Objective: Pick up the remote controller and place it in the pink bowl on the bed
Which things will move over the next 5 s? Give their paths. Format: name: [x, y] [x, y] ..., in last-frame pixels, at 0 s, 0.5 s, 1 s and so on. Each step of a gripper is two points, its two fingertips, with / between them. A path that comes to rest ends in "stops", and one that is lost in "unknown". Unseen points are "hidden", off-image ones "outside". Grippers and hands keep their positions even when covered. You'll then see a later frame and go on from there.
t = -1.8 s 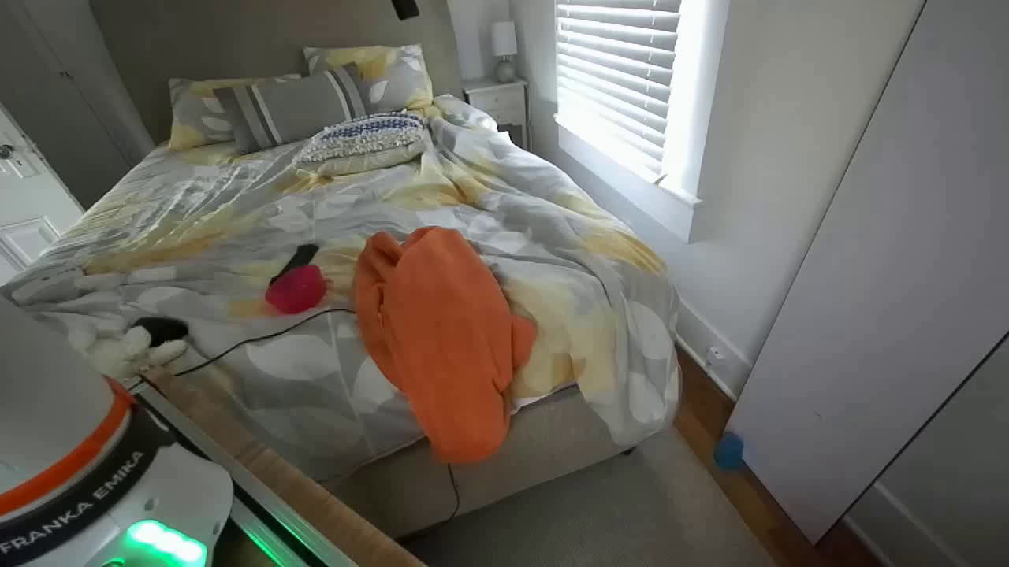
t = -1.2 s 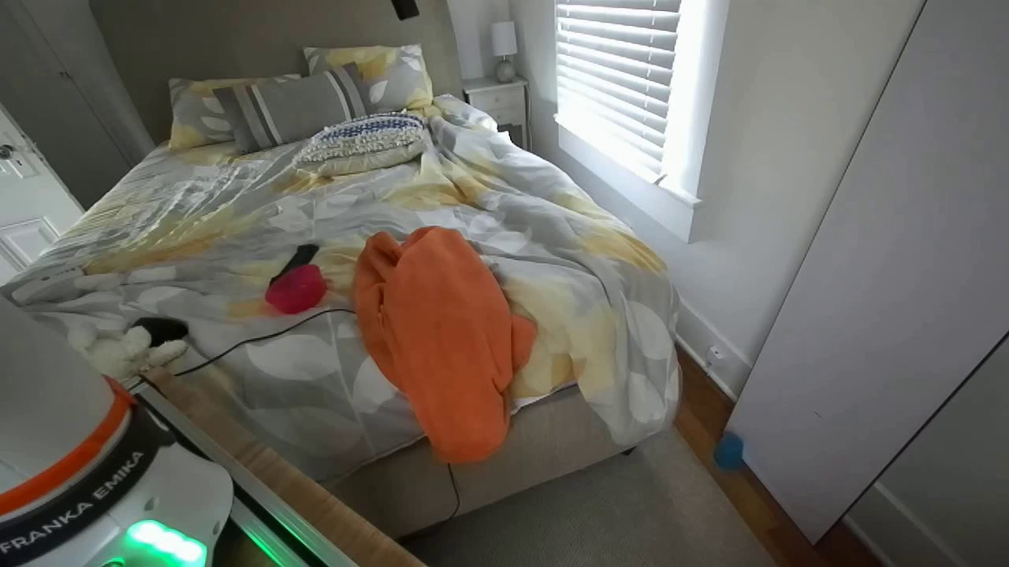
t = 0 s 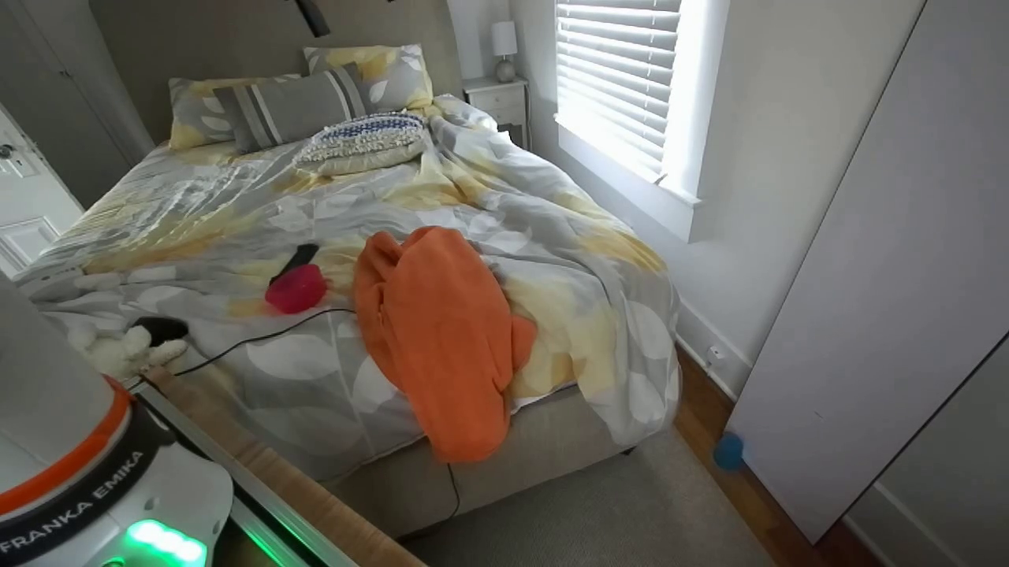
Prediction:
gripper: [394, 0]/[327, 35] [320, 68]/[267, 90] [282, 110]/[238, 127] [282, 120]/[238, 135] [278, 118]/[233, 133] [244, 138]/[196, 148] [240, 183]/[193, 192] [267, 209]/[229, 216] [275, 217]/[240, 224] [282, 235]/[247, 241] [292, 249]/[260, 255]

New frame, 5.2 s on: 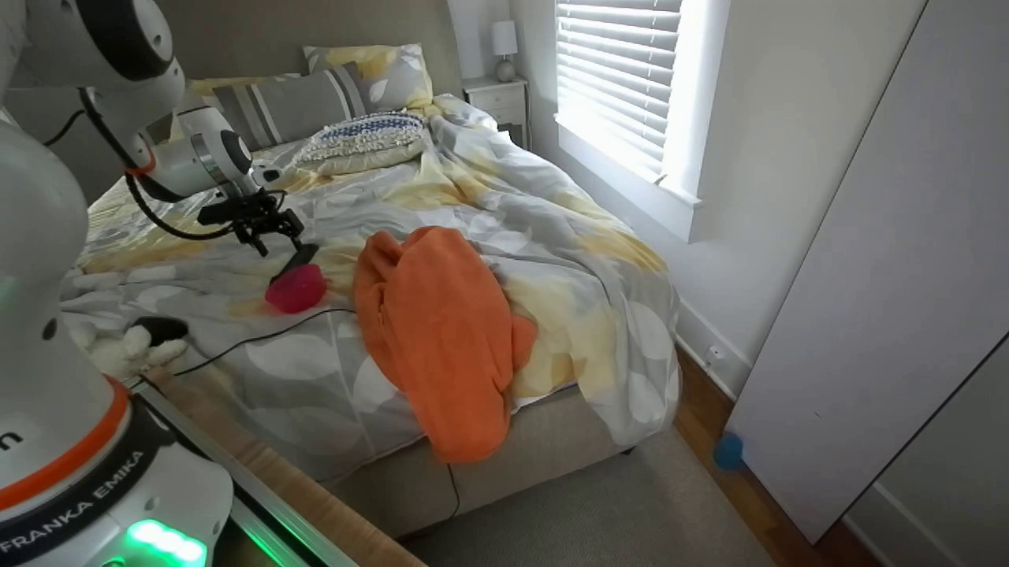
black remote controller: [295, 263] [295, 263] [291, 267] [286, 252] [281, 247] [277, 252] [274, 257] [283, 266] [296, 266] stops
gripper: [300, 248]/[268, 254] [313, 253]/[282, 260] [309, 262]/[290, 266] [304, 248]/[284, 251] [310, 232]/[289, 233] [305, 240]/[283, 240] [296, 245]/[273, 244] [311, 254]/[289, 252] [326, 252]/[306, 250] stops

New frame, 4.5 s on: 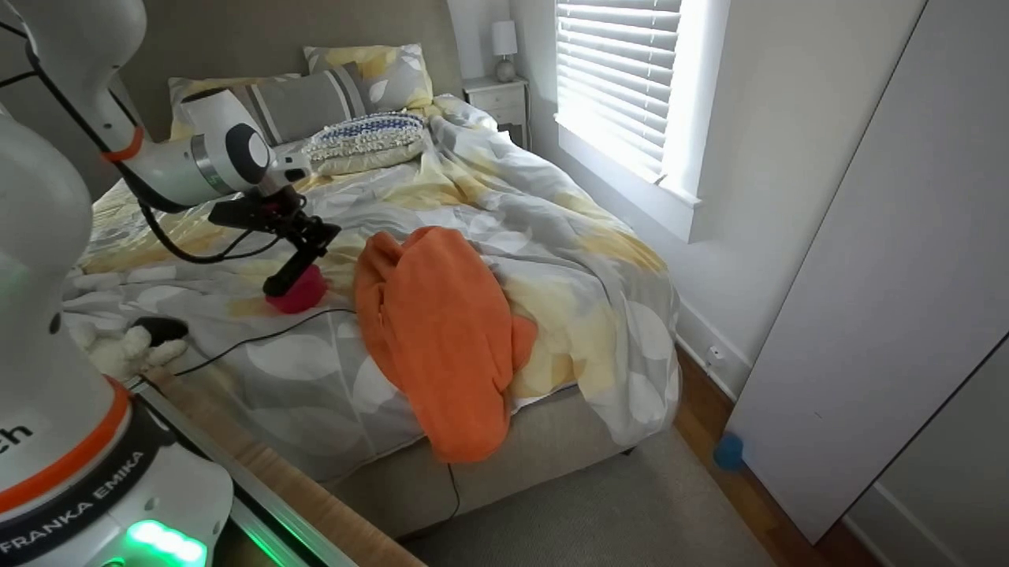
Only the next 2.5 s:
black remote controller: [295, 268] [298, 271] [302, 273] [307, 275] [318, 272] [329, 268]
gripper: [322, 254]/[304, 251] [324, 250]/[306, 248] [326, 254]/[309, 252] [327, 261]/[308, 258] [327, 250]/[298, 246] [314, 249]/[283, 246]

